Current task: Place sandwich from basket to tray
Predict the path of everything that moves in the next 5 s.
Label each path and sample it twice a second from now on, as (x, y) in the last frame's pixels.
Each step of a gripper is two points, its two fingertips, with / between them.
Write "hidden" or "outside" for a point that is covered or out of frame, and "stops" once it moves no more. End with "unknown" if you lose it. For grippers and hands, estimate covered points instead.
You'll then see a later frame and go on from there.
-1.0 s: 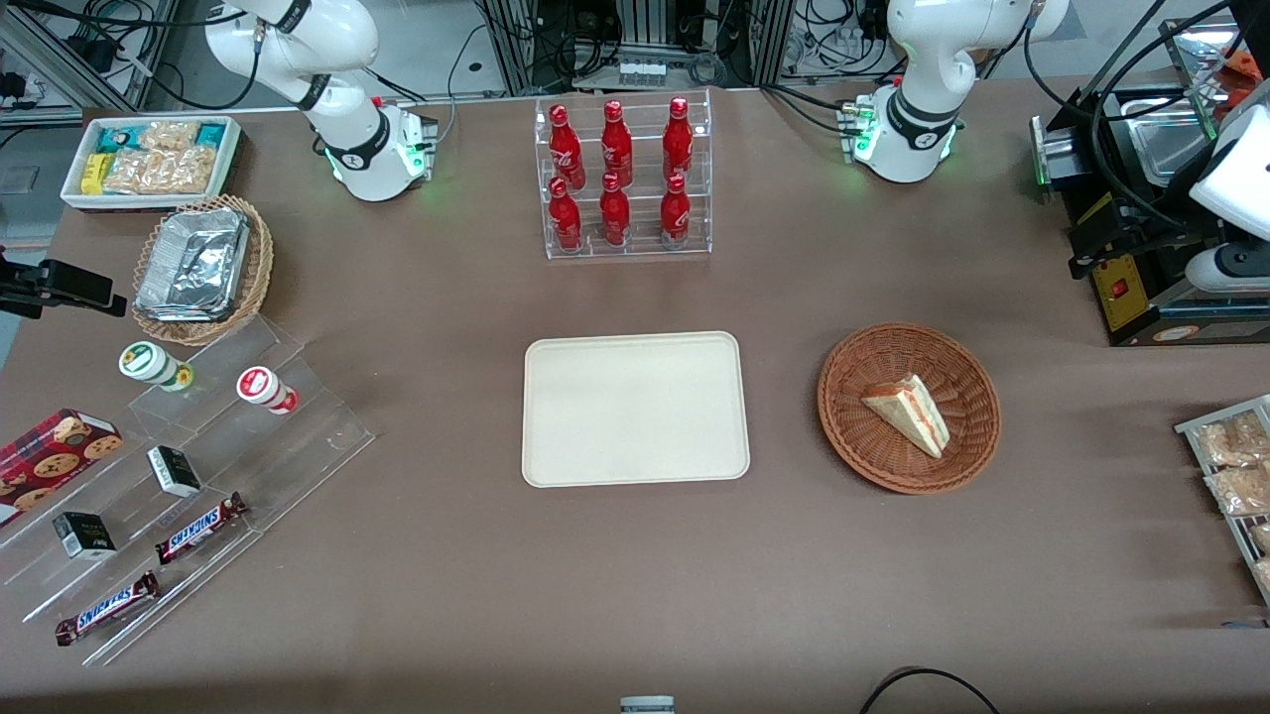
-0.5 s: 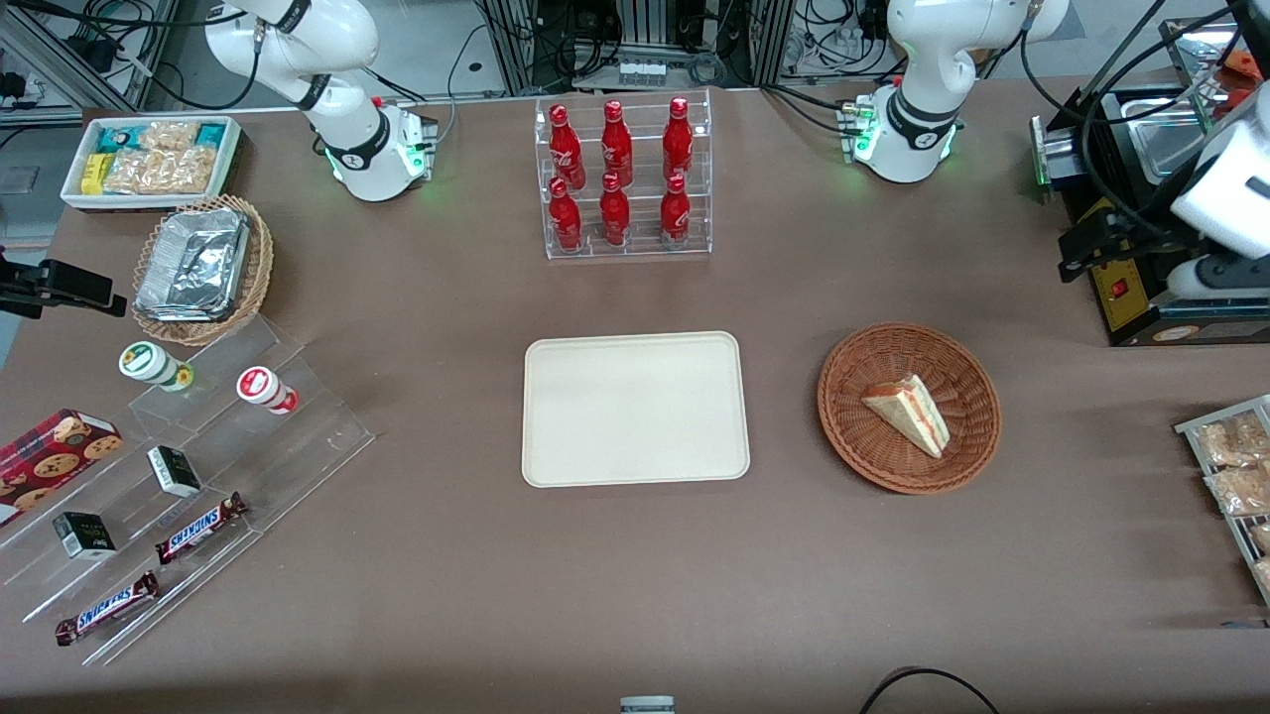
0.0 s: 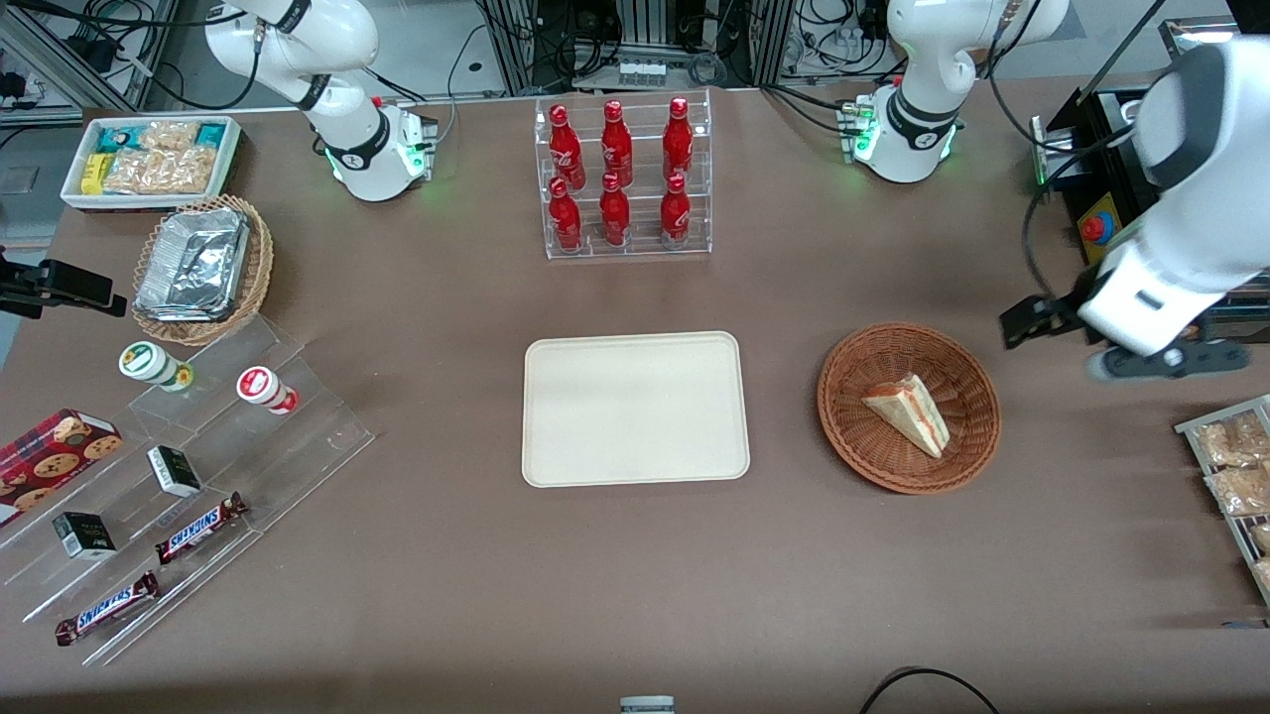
triangular sandwich: (909, 413) (909, 413) (909, 413) (909, 413) (909, 413) (923, 418) (829, 403) (733, 388) (667, 391) (634, 397) (629, 399)
gripper: (1008, 344)/(1082, 338) (932, 392)/(986, 370) (909, 404)/(952, 375) (890, 410)/(933, 382) (888, 412)/(916, 393) (912, 408)/(926, 399) (861, 373)/(871, 369) (730, 353)/(741, 351) (655, 362)/(664, 361) (629, 373)/(637, 373) (625, 380)/(634, 381)

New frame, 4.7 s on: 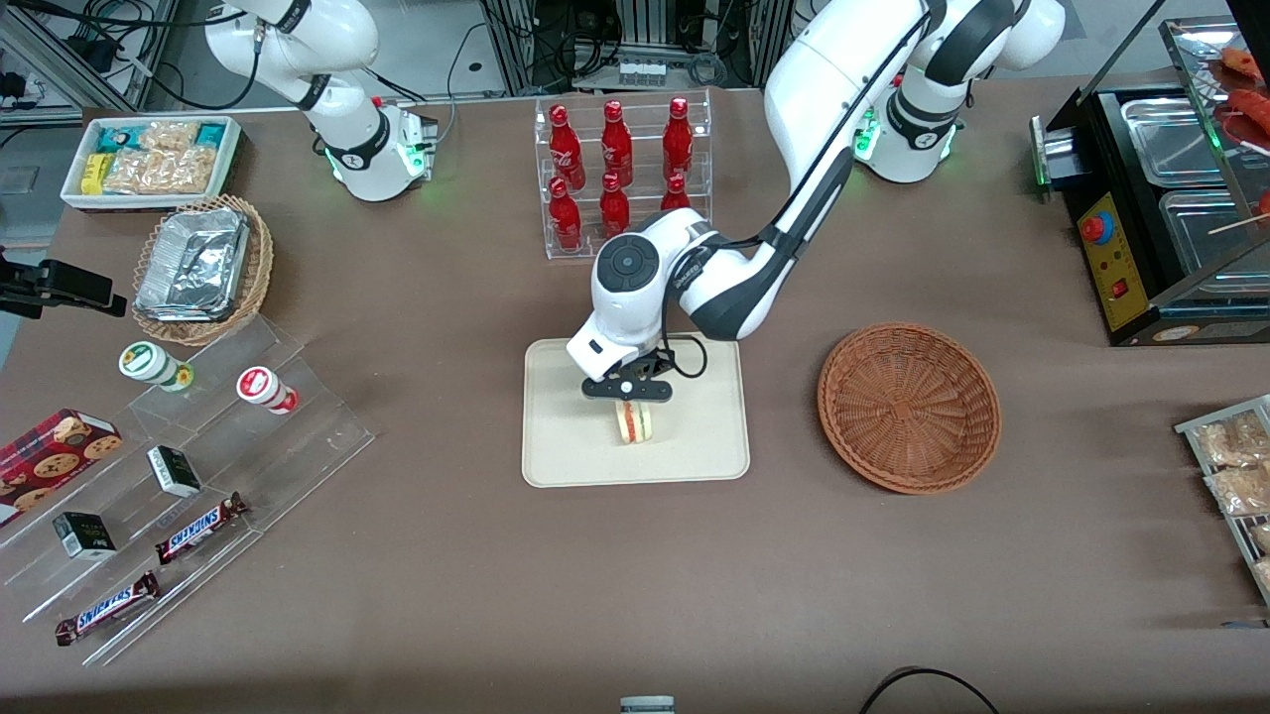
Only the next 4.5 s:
gripper: (626, 379)/(635, 379) (622, 378)/(634, 379) (594, 381)/(645, 385) (616, 390)/(678, 382) (736, 384)/(803, 362) (886, 356)/(960, 336) (998, 311)/(1080, 300) (1045, 291)/(1131, 285) (1074, 281)/(1163, 279) (1085, 275)/(1175, 274)

